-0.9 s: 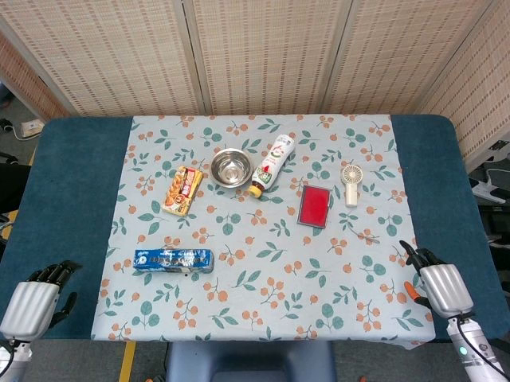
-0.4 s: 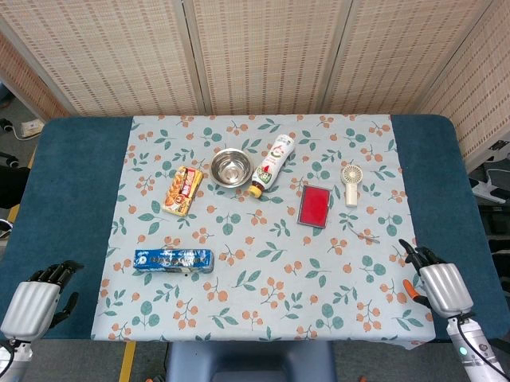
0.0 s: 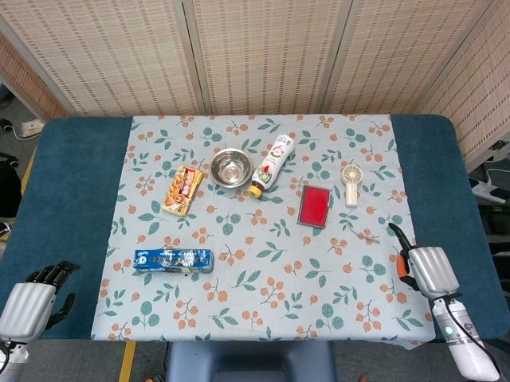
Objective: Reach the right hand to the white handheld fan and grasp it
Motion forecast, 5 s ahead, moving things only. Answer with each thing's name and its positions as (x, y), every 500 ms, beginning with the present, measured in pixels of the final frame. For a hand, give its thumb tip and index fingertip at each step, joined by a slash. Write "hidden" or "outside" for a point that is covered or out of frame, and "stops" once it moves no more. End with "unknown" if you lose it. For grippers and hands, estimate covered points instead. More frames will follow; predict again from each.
right robot hand: (399, 256)/(390, 224) (382, 233)/(375, 205) (363, 220)/(358, 195) (360, 212)/(357, 188) (359, 208)/(356, 185) stops

